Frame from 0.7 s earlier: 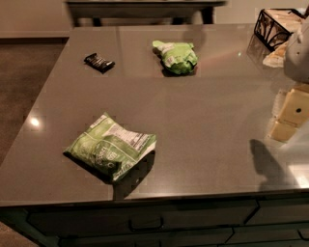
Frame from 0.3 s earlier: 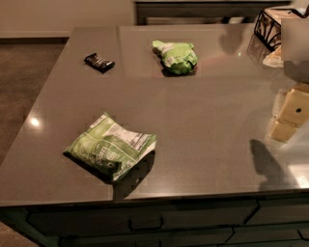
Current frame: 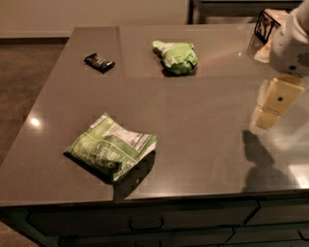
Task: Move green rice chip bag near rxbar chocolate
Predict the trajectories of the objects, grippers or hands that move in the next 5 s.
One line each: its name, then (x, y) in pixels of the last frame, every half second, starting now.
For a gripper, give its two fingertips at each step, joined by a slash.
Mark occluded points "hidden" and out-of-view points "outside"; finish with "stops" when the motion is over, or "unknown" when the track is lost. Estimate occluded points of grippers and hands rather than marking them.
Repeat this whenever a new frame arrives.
crumpled light green rice chip bag: (177, 57) (177, 57) (177, 57) (177, 57) (177, 57) (177, 57) (177, 57) (177, 57) (171, 57) (160, 56) (145, 53)
robot gripper: (257, 132)/(255, 120) (225, 106)/(225, 96) (200, 84)/(202, 76) (187, 70)/(190, 63) (175, 64)/(178, 56) (166, 63)/(170, 55) (162, 65)/(167, 56) (161, 68)/(165, 58) (158, 68)/(162, 59) (151, 65)/(155, 58) (139, 60)/(143, 54)

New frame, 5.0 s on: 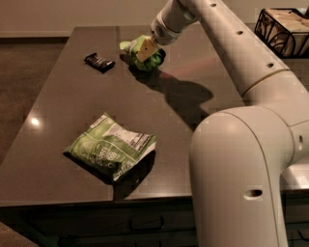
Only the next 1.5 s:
crumpled light green rice chip bag: (145, 53) (137, 55) (129, 57) (129, 58)
robot gripper: (139, 60)/(143, 54) (132, 62)/(136, 56) (126, 64)/(129, 57) (126, 64)/(129, 58)

